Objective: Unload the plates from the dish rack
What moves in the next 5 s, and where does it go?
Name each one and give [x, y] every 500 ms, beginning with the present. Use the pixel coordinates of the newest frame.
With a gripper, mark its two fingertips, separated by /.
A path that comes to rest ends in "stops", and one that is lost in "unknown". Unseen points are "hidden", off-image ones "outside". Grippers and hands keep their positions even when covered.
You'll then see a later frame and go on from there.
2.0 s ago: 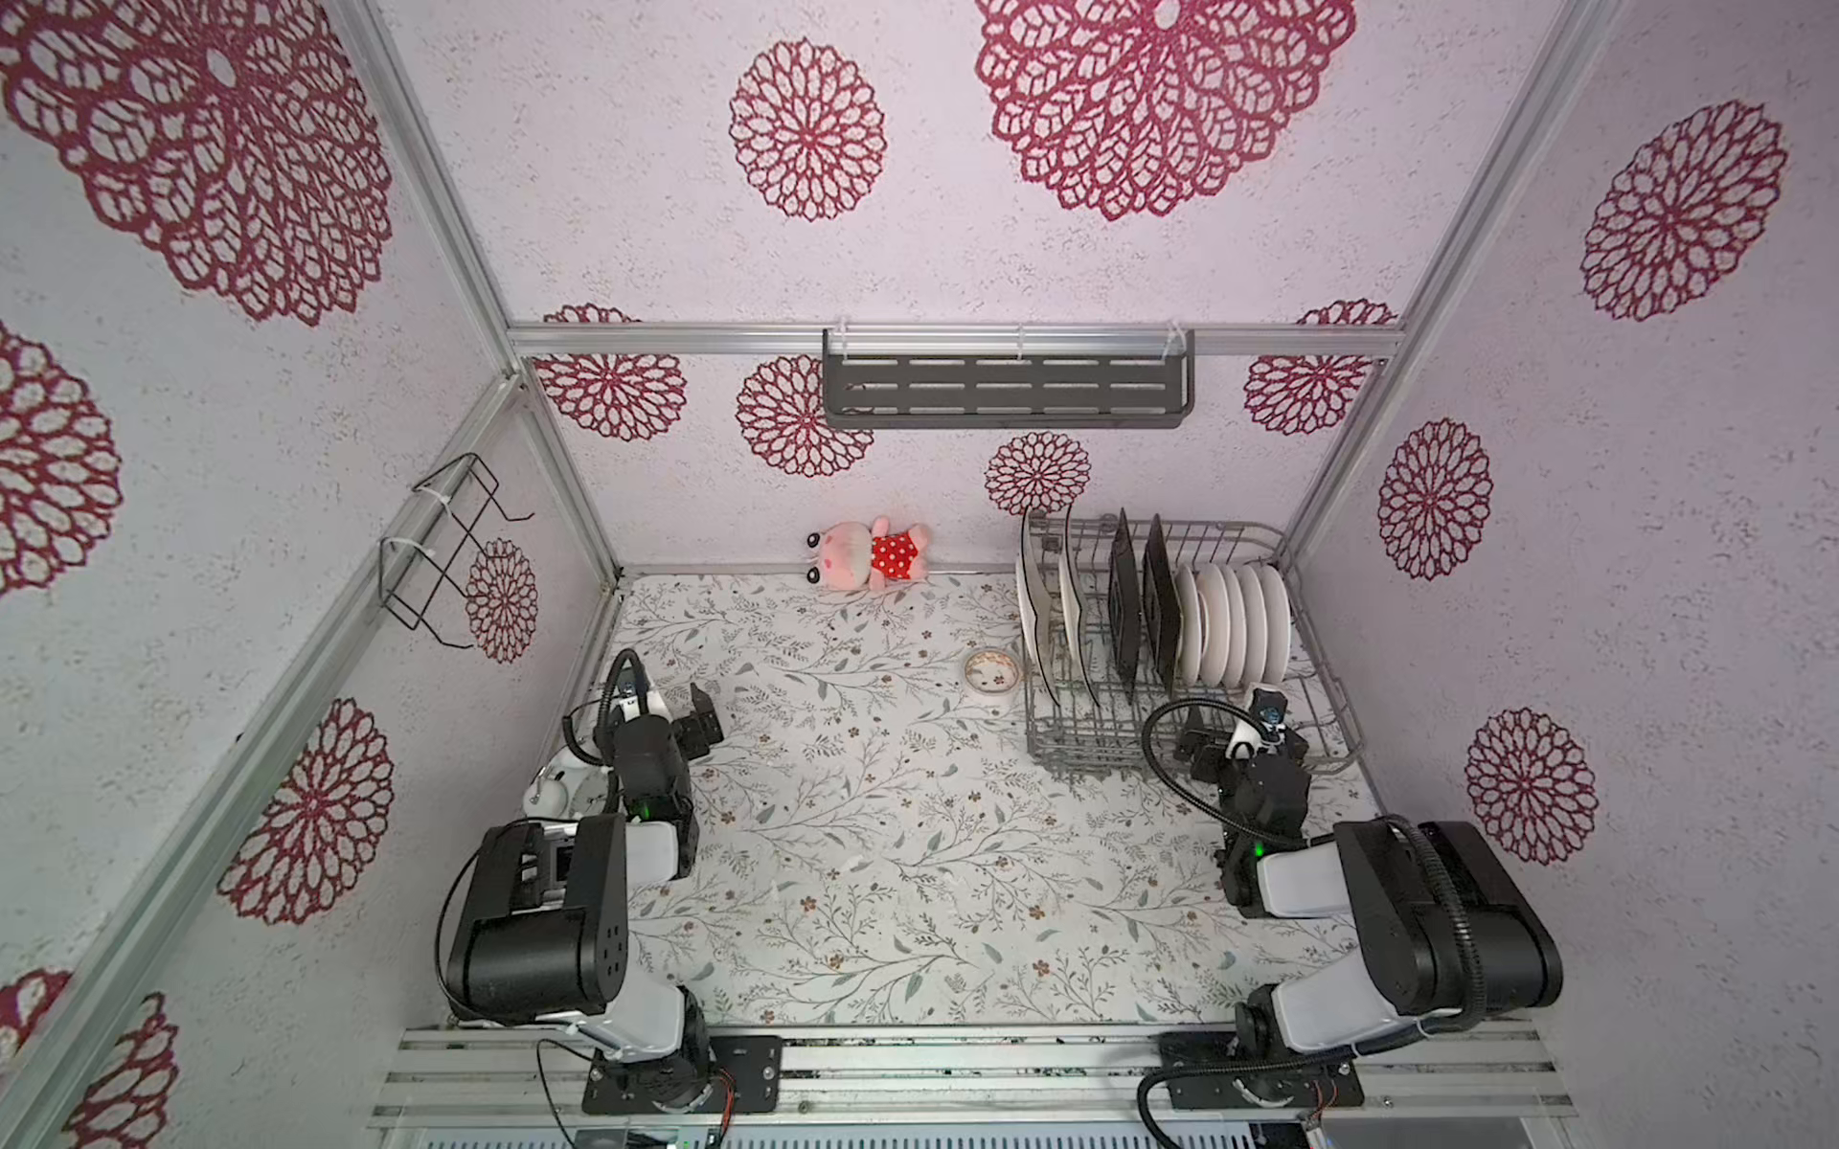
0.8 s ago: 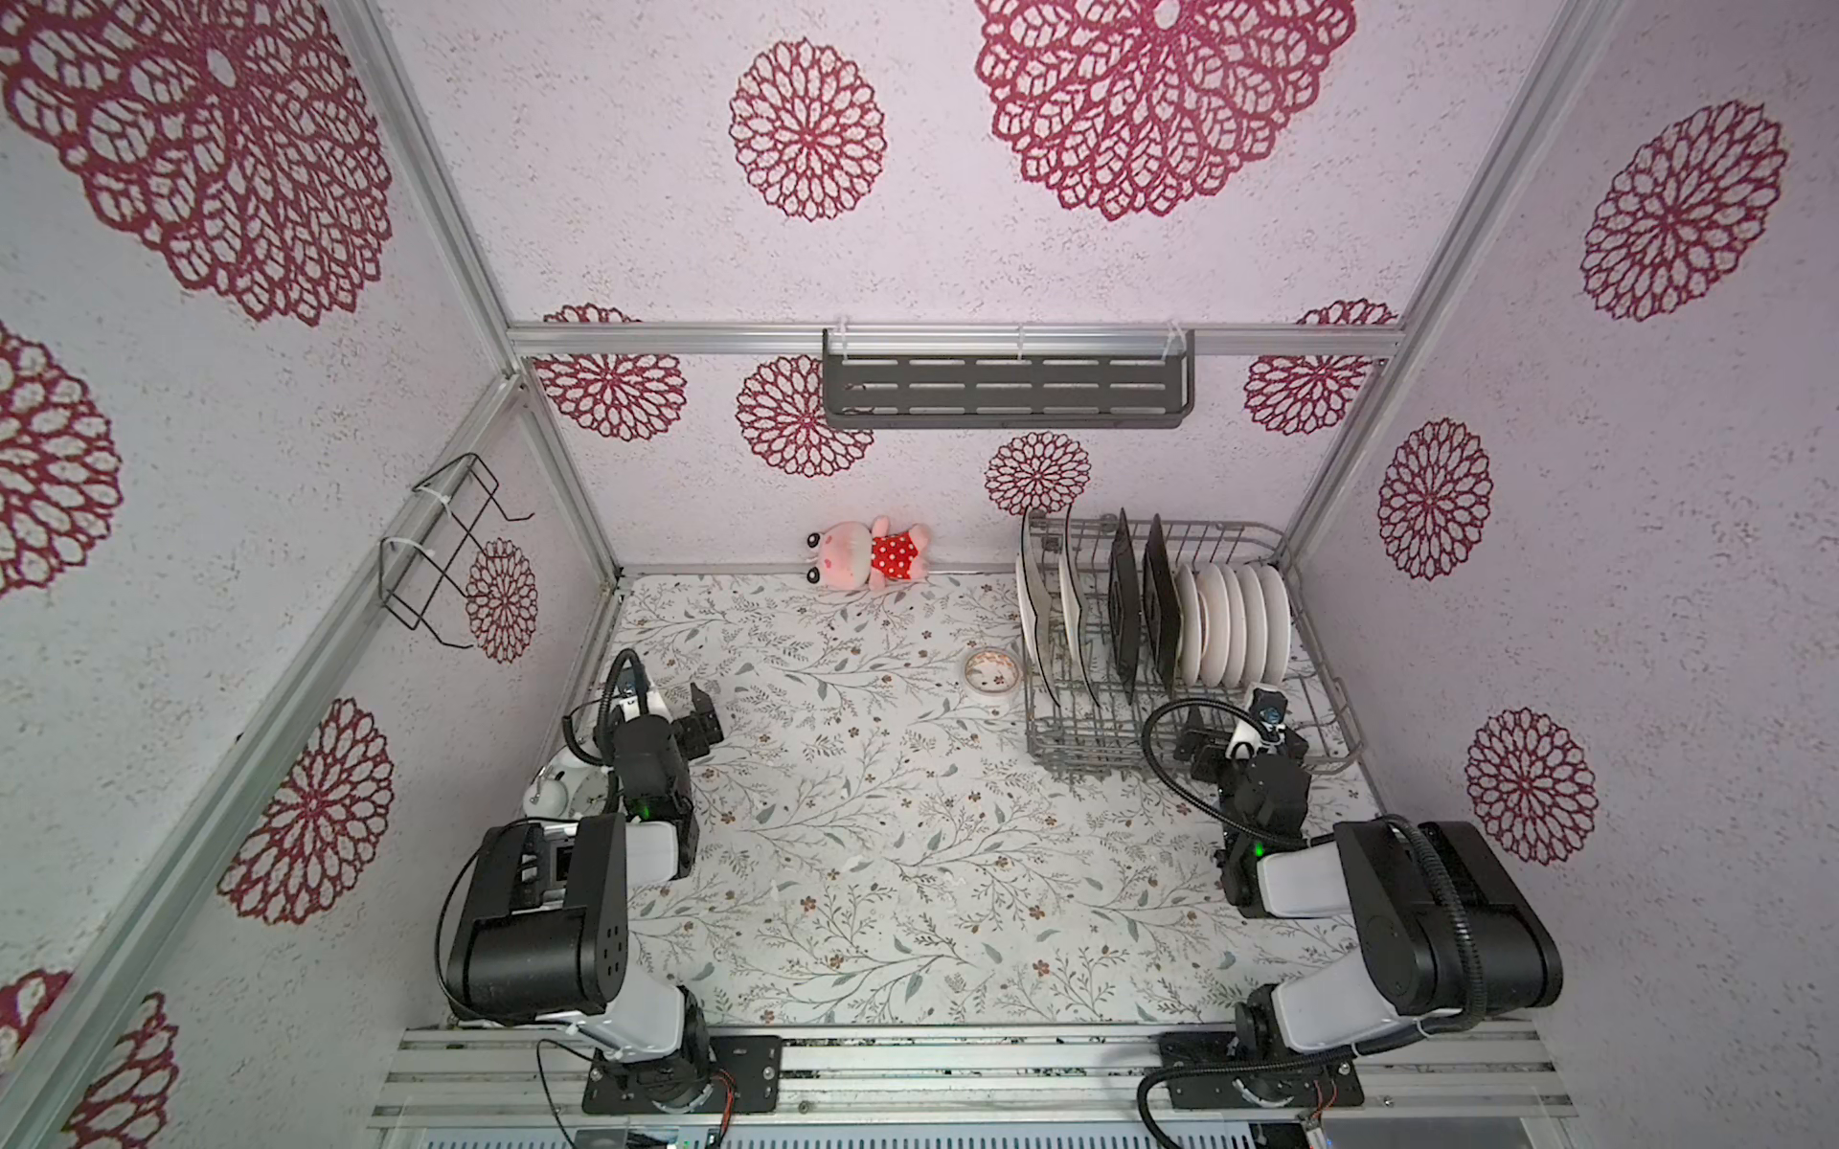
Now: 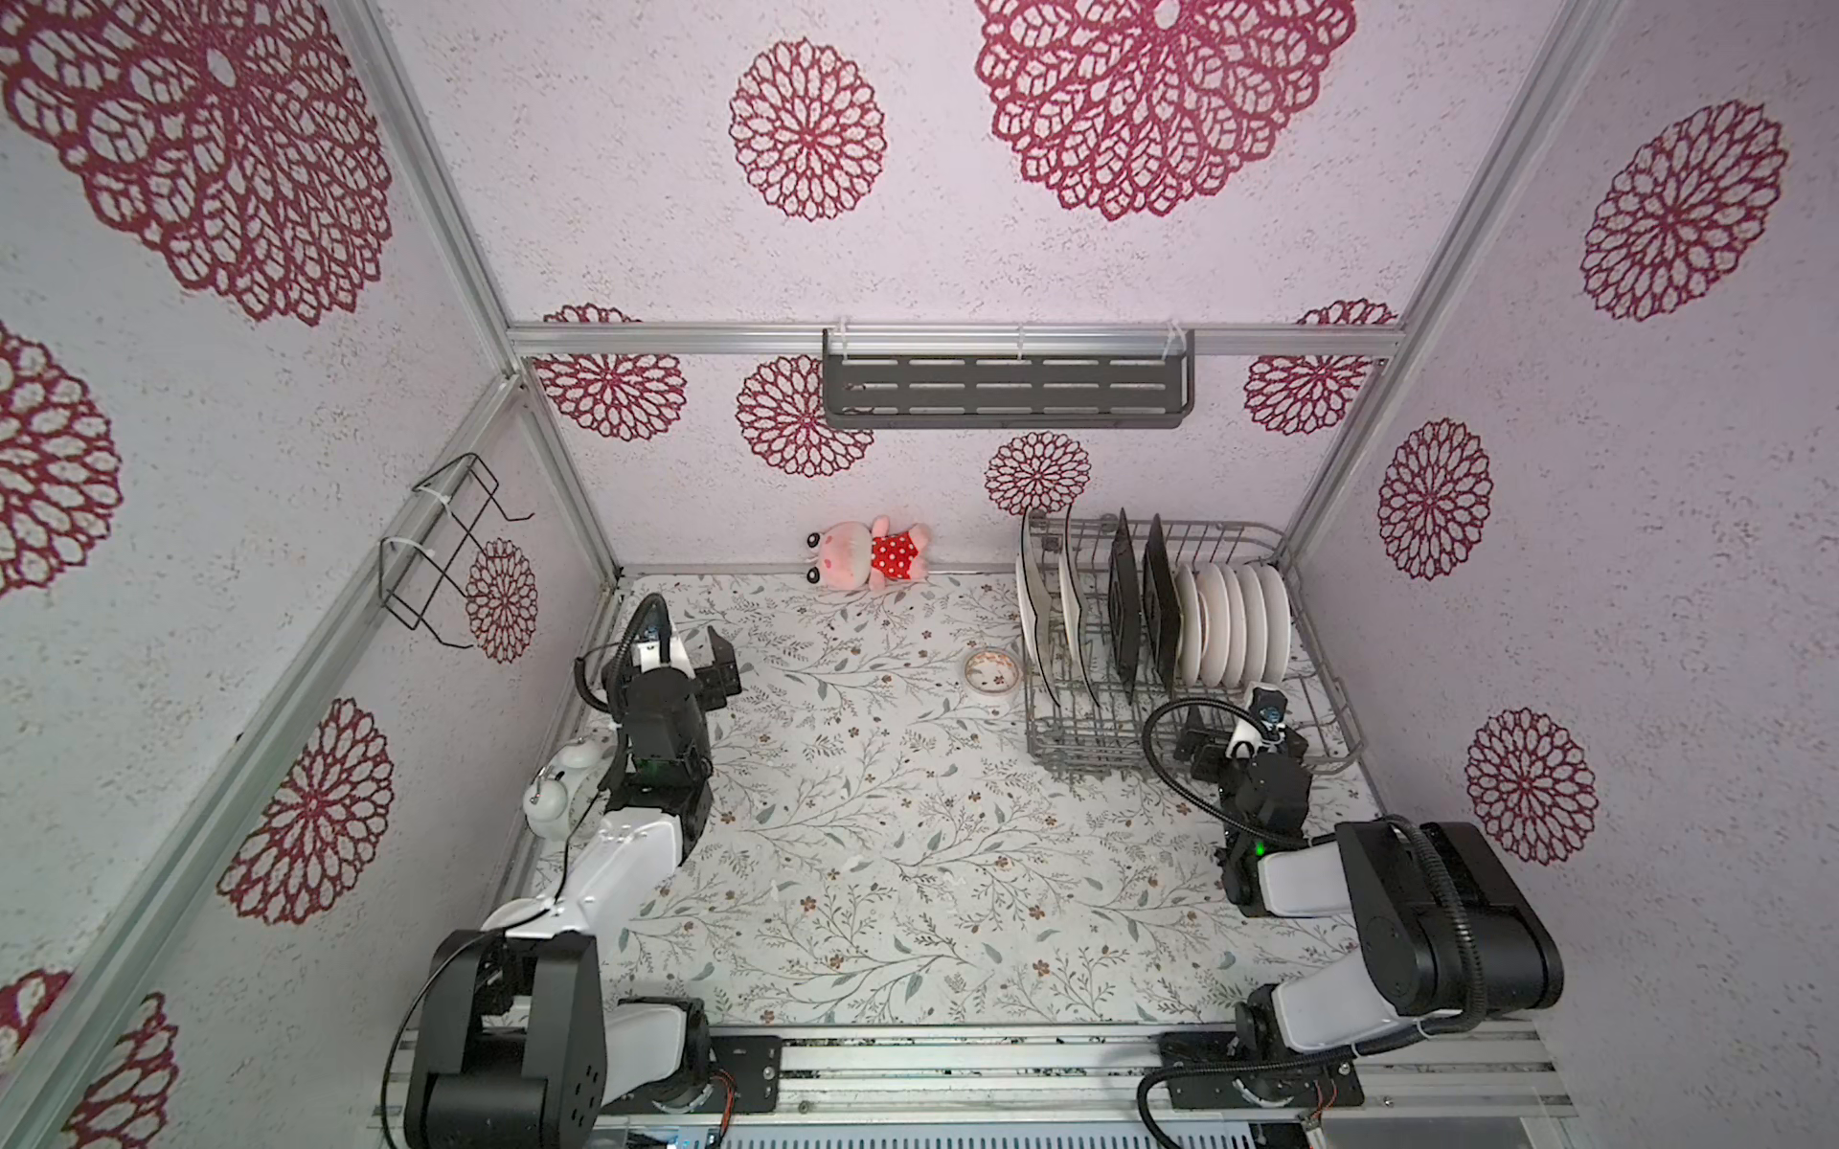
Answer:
robot's left gripper: [623, 645]/[702, 629] [607, 630]/[703, 624] [650, 748]/[742, 772] [675, 775]/[759, 816] [660, 805]/[747, 846] [628, 811]/[724, 837] stops
robot's right gripper: [1192, 707]/[1266, 718] [1188, 703]/[1261, 712] [1173, 681]/[1252, 685] [1107, 716]/[1179, 701] [1055, 734]/[1119, 706] [1028, 724]/[1086, 697] [1011, 688]/[1070, 666] [1010, 666]/[1065, 647] [1017, 654]/[1062, 641] [1019, 641]/[1055, 631] [1022, 637]/[1049, 629]

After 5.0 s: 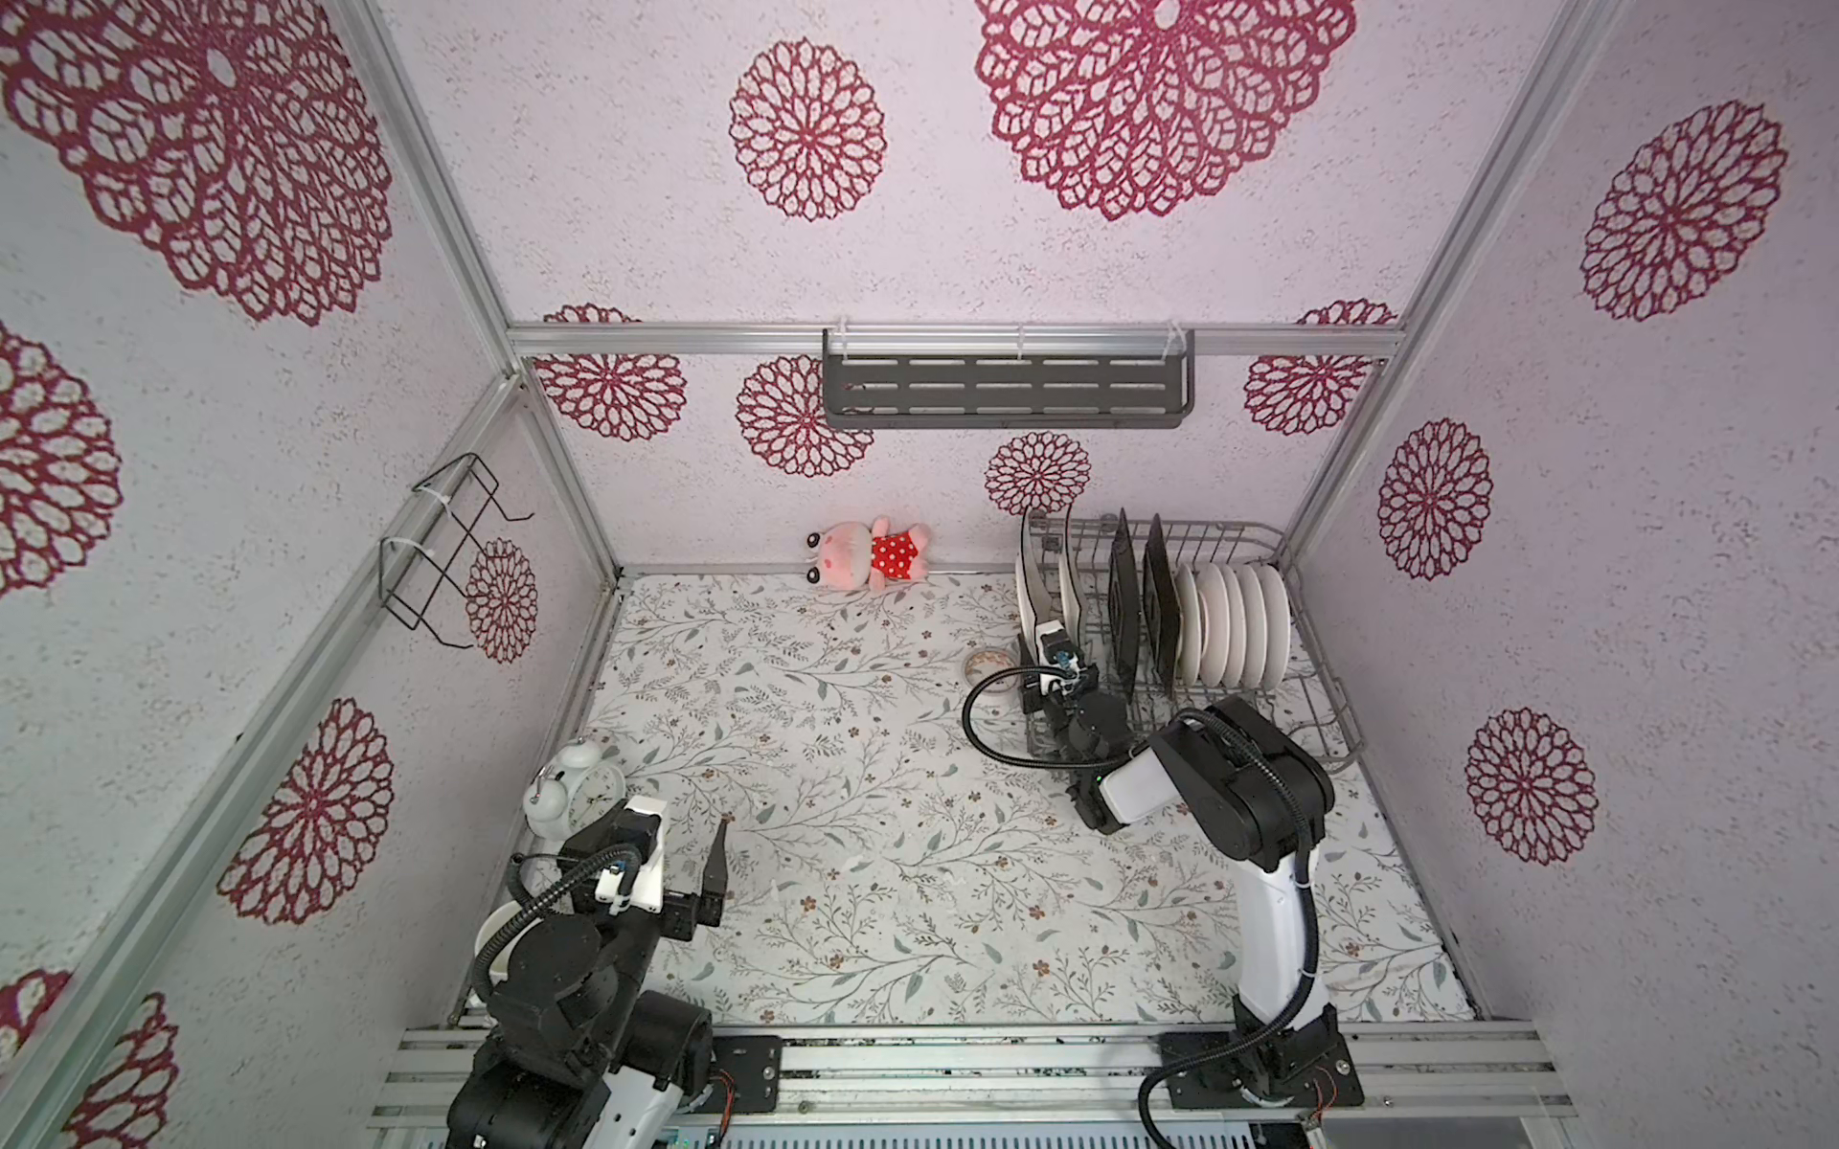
white square plate with black rim: [1031, 629] [1031, 626] [1031, 624] [1032, 620] [1039, 613] [1040, 612] [1040, 612] [1048, 605] [1058, 597] [1047, 599] [1014, 604]
robot's left gripper: [628, 804]/[723, 825] [644, 804]/[737, 832] [651, 804]/[742, 835] [655, 805]/[745, 837] [657, 804]/[746, 838] [660, 805]/[749, 840] [664, 805]/[752, 841] stops

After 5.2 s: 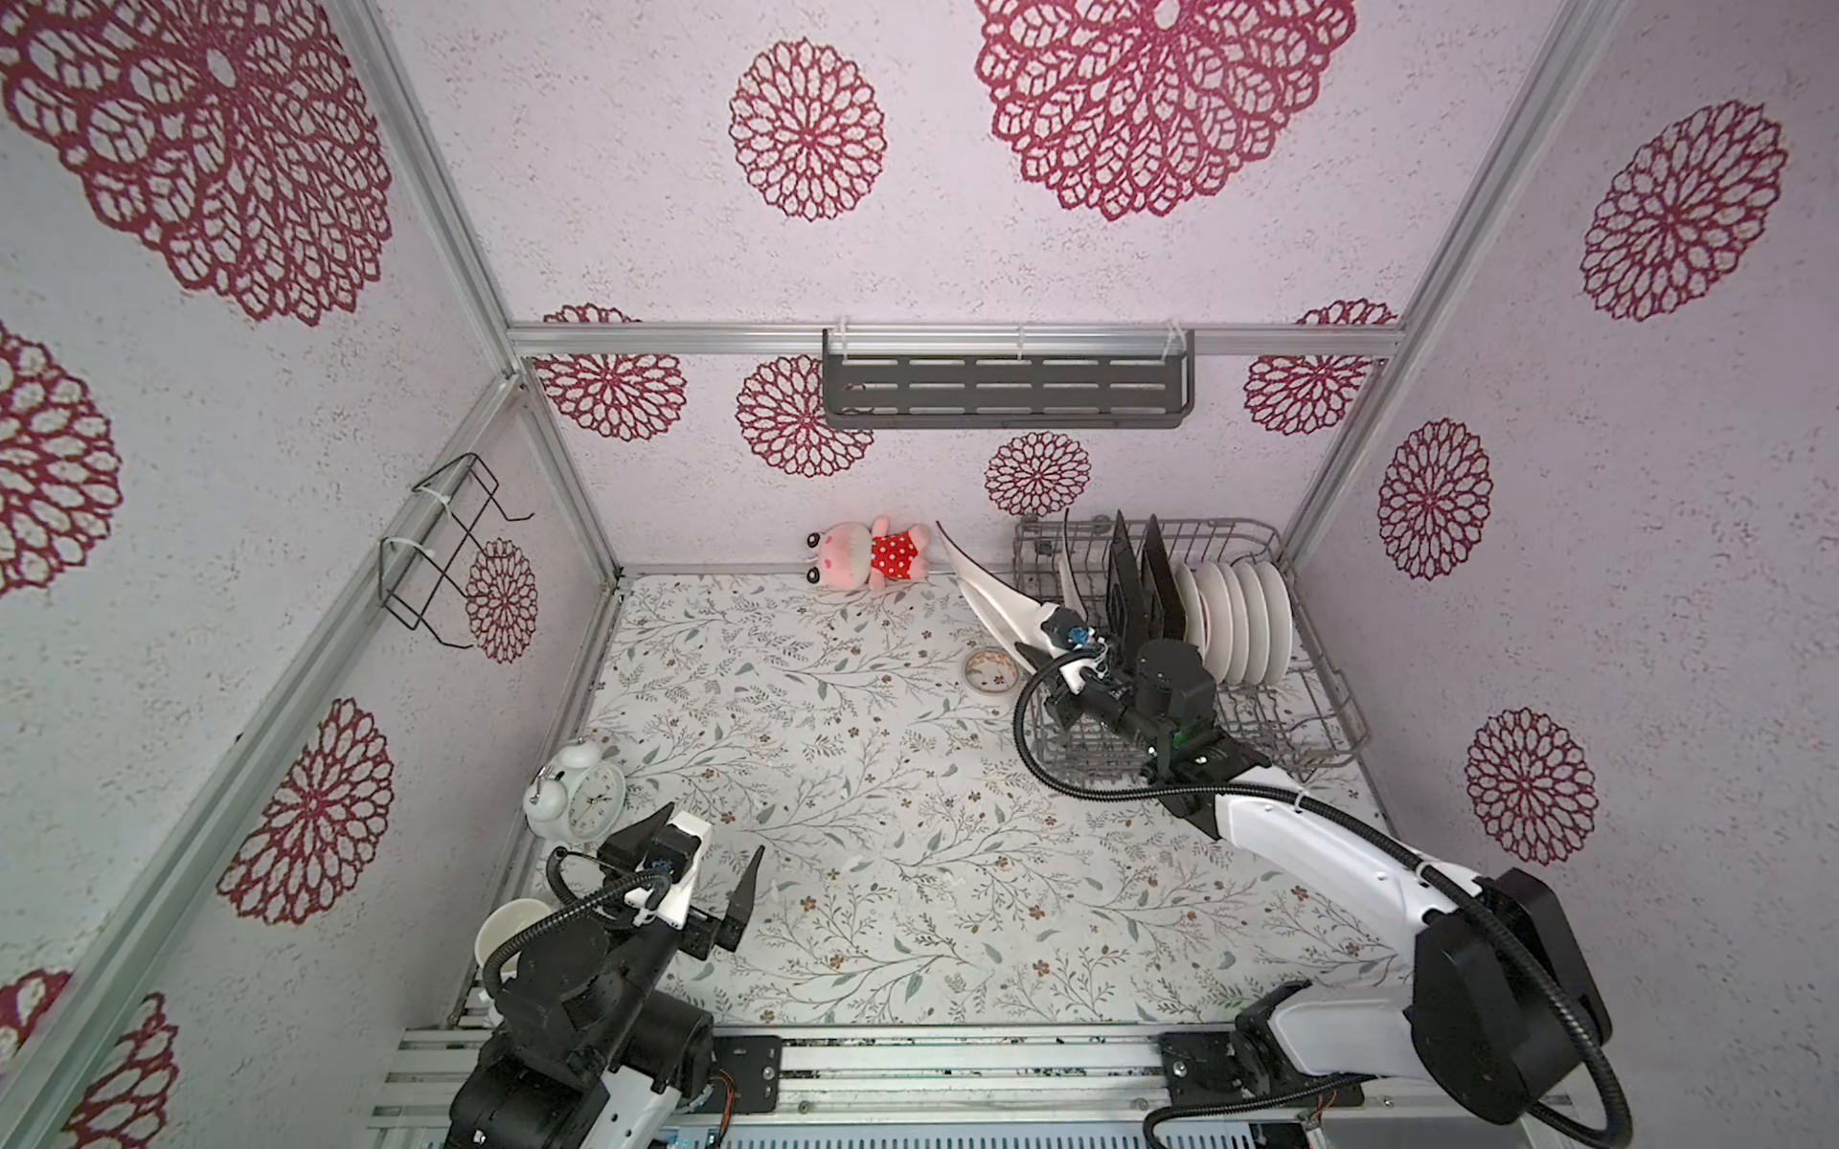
white square plate with black rim: [1003, 606] [934, 704] [937, 764] [942, 799] [951, 863] [967, 904] stops
robot's right gripper: [1017, 644]/[1025, 637] [968, 743]/[970, 732] [959, 806]/[957, 796] [947, 852]/[945, 843] [938, 915]/[939, 906] [950, 957]/[951, 948] [954, 961]/[955, 952] [946, 983]/[949, 965] [954, 992]/[956, 961] [953, 991]/[955, 949] [956, 993]/[958, 941]

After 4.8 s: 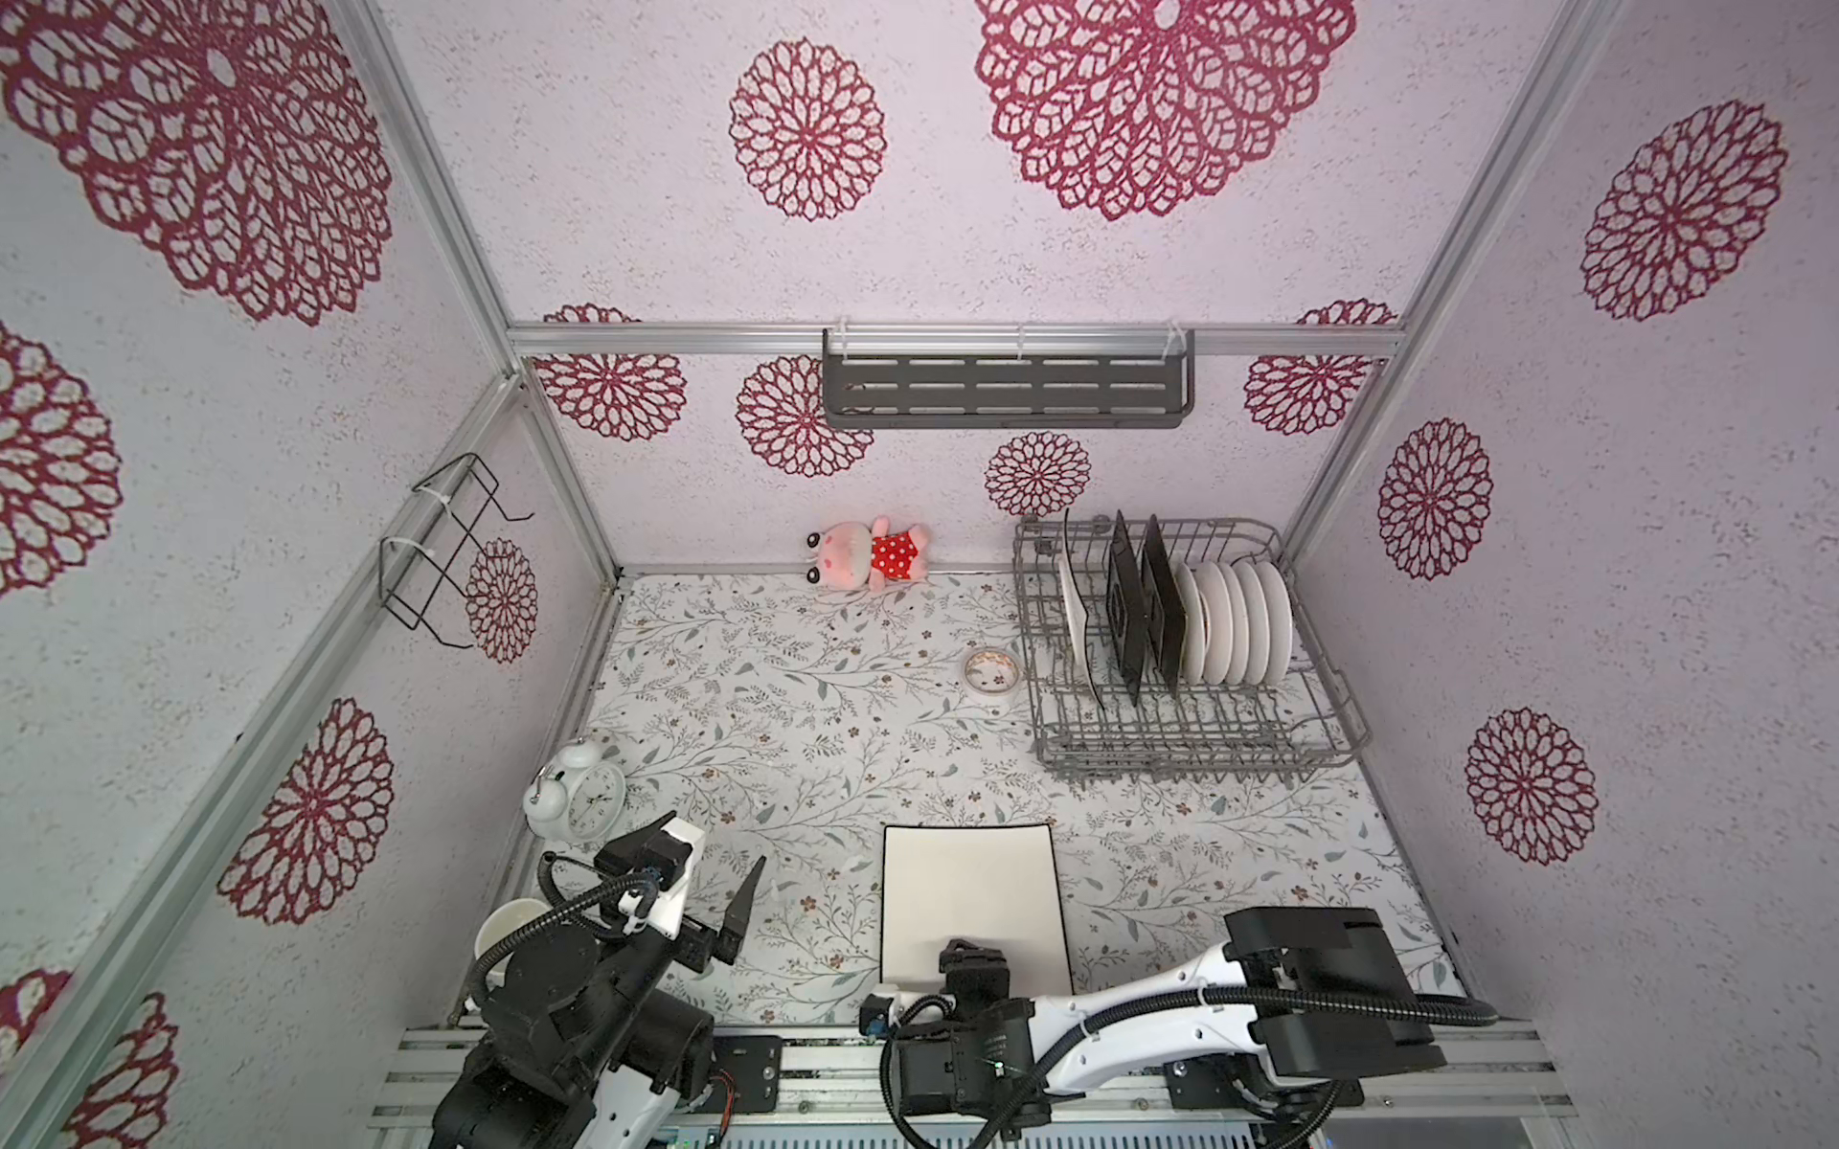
robot's right gripper: [956, 993]/[959, 942] [954, 993]/[955, 931] [955, 994]/[954, 932] [956, 994]/[955, 932] [958, 1000]/[959, 918] [979, 1028]/[978, 937] [994, 839]/[1059, 774] [1109, 681]/[1212, 677] [1118, 562]/[1218, 565] [1053, 587]/[1132, 582] [1034, 617]/[1108, 611]

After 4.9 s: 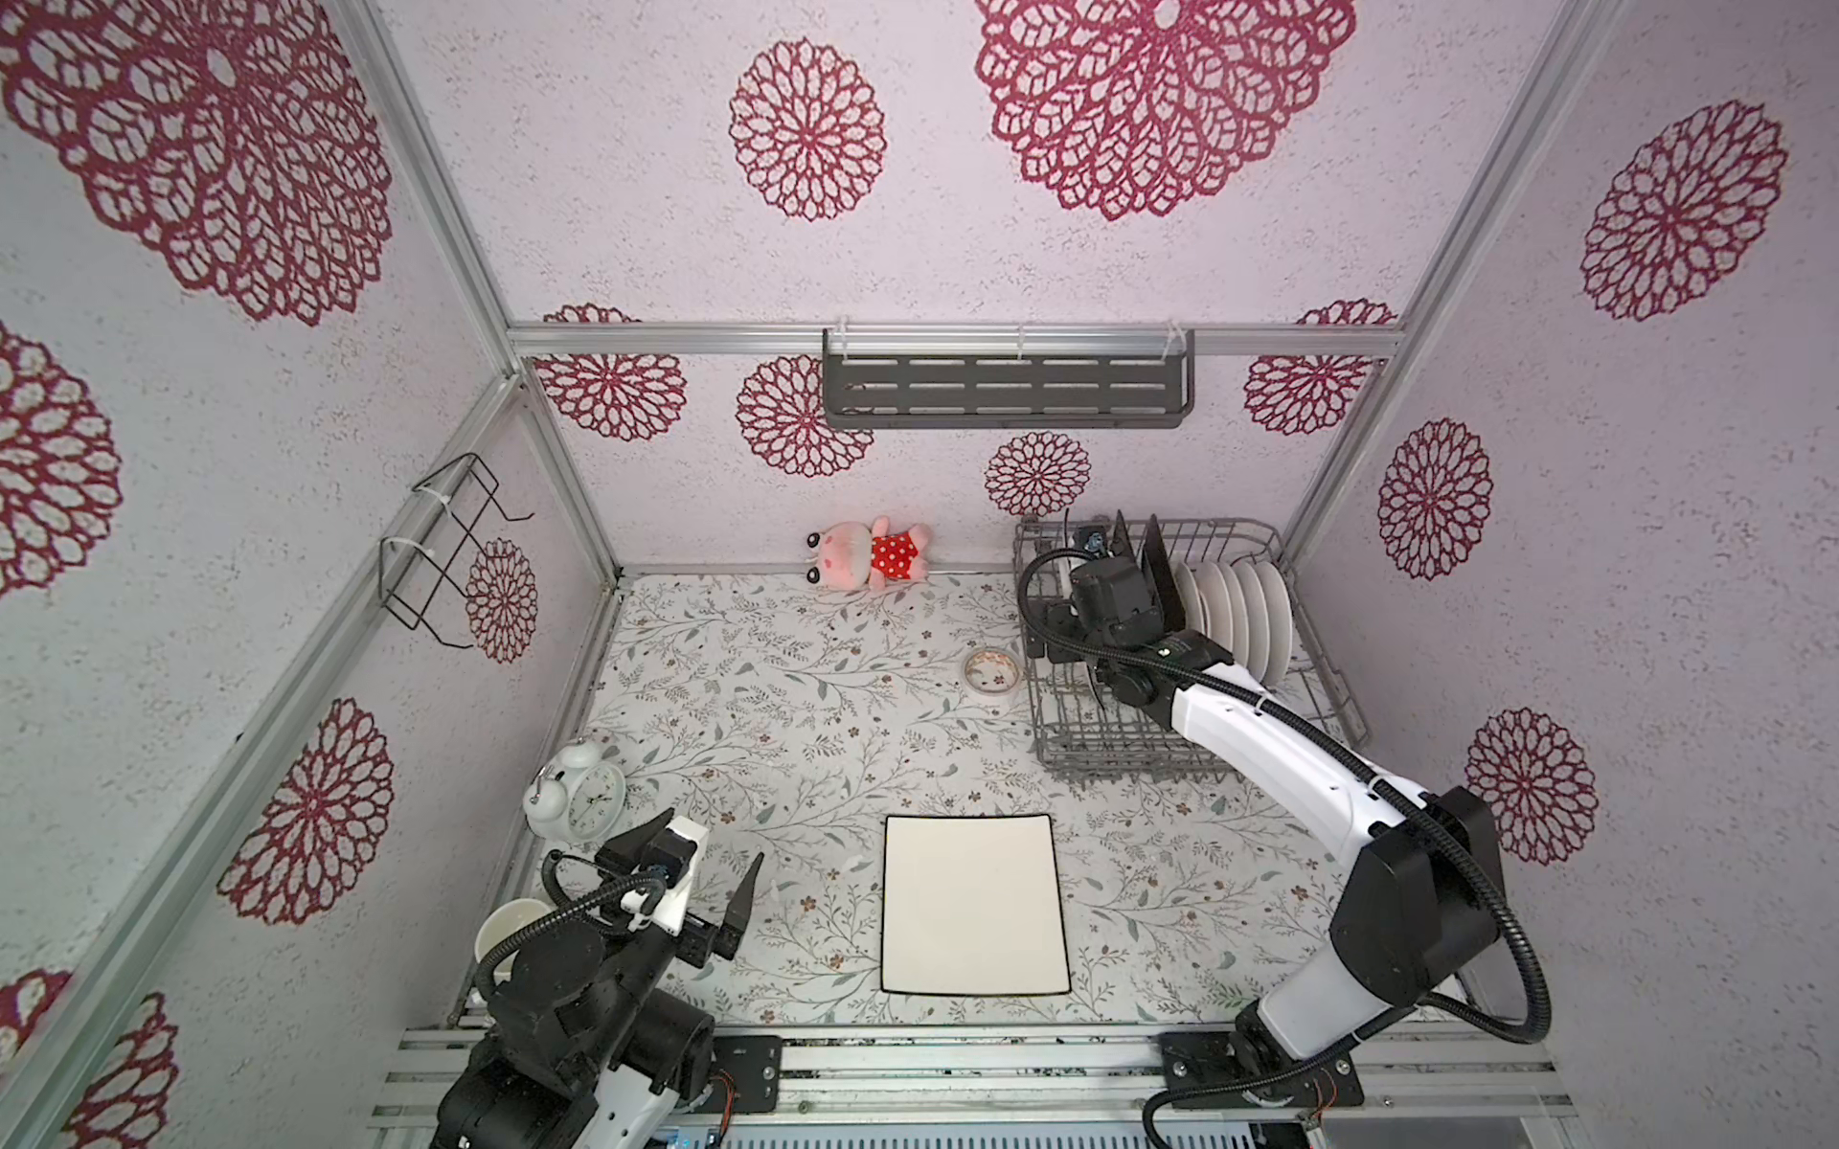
robot's right gripper: [1035, 613]/[1110, 606] [1042, 671]/[1103, 661] [1043, 681]/[1101, 665] [1044, 673]/[1097, 659] [1056, 668]/[1091, 659] [1061, 654]/[1085, 647] [1066, 648]/[1080, 645] stops

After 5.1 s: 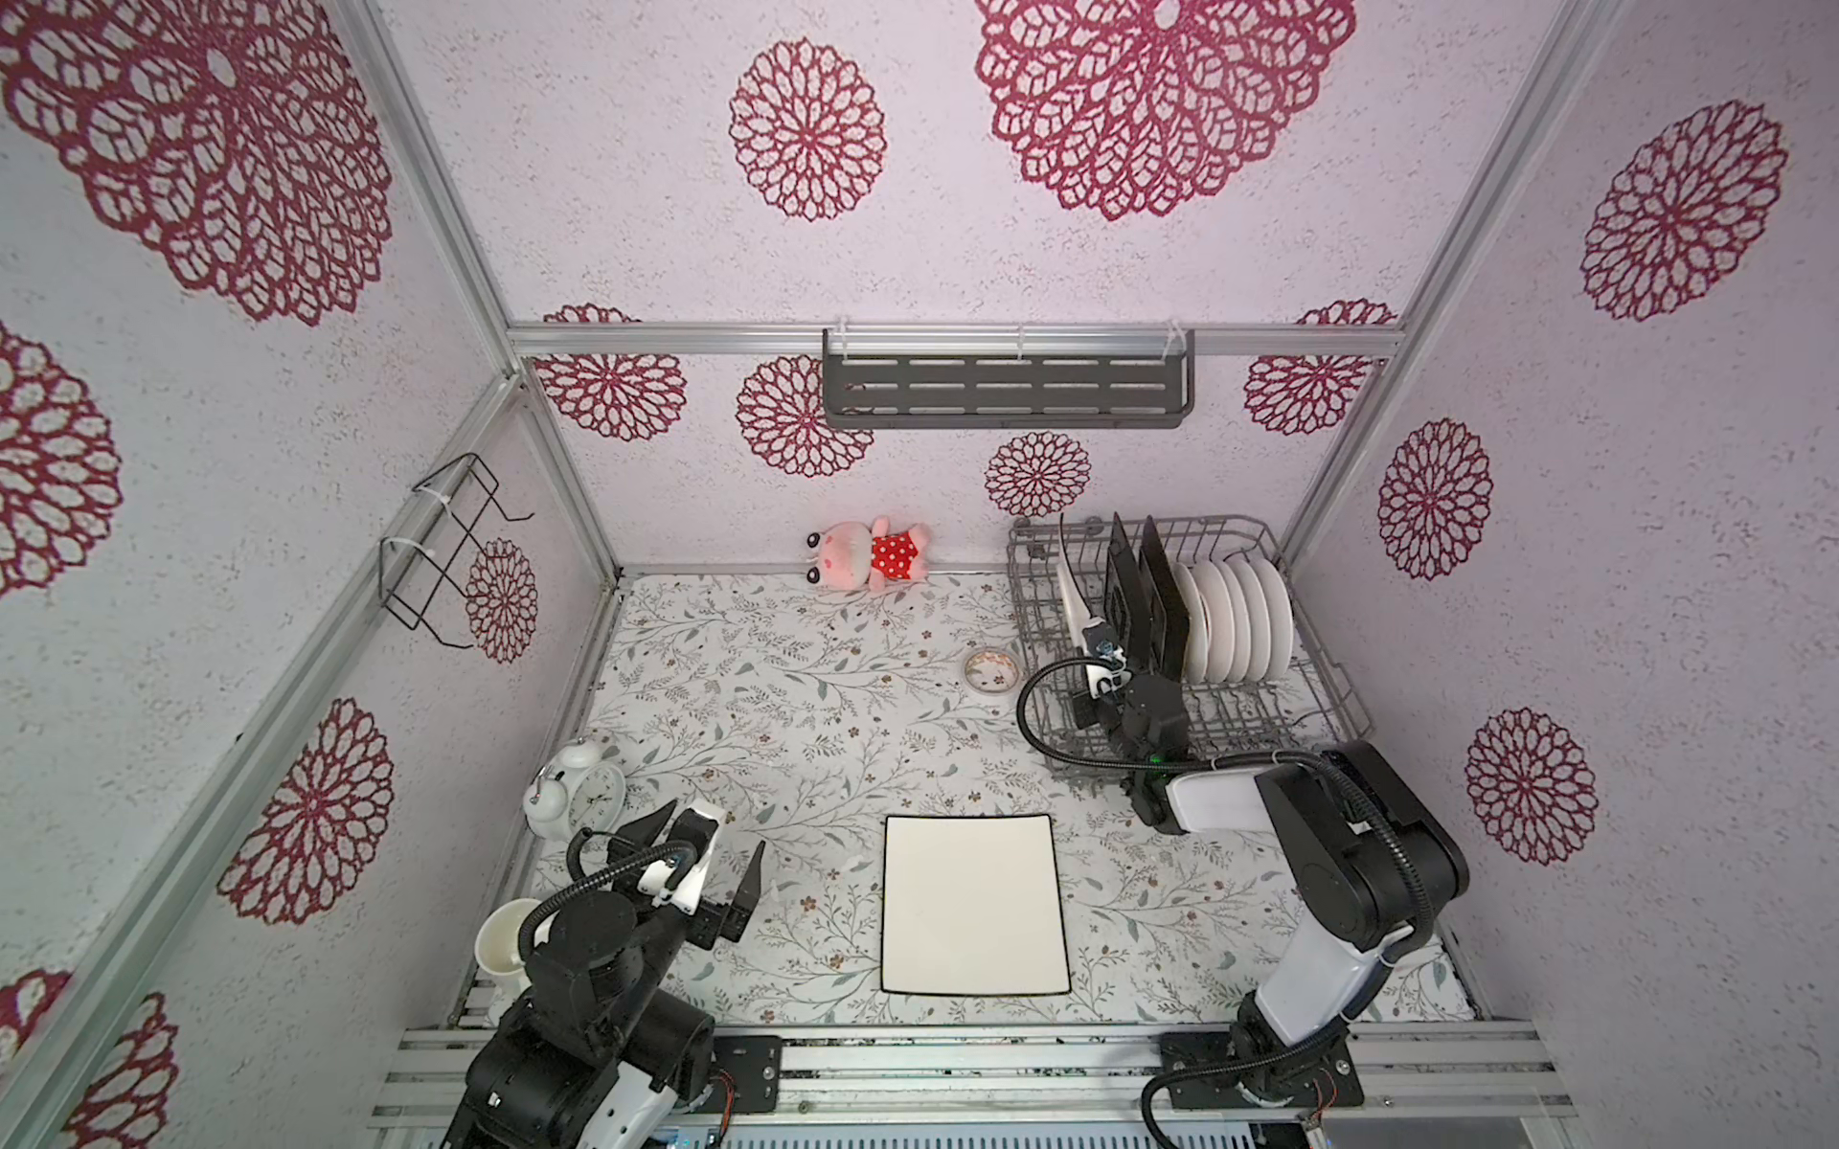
white square plate with black rim: [1080, 618] [1080, 615] [1077, 603] [1075, 603] [1072, 605] [1067, 603] [1050, 595] [1015, 614] [988, 639] [970, 693] [954, 747]
robot's right gripper: [1078, 650]/[1082, 648] [1079, 648]/[1084, 647] [1076, 628]/[1081, 627] [1077, 618]/[1081, 617] [1078, 616]/[1083, 615] [1073, 614]/[1078, 612] [1063, 596]/[1068, 594] [1004, 632]/[1007, 628] [983, 667]/[987, 662] [961, 739]/[963, 733] [932, 843]/[933, 838]

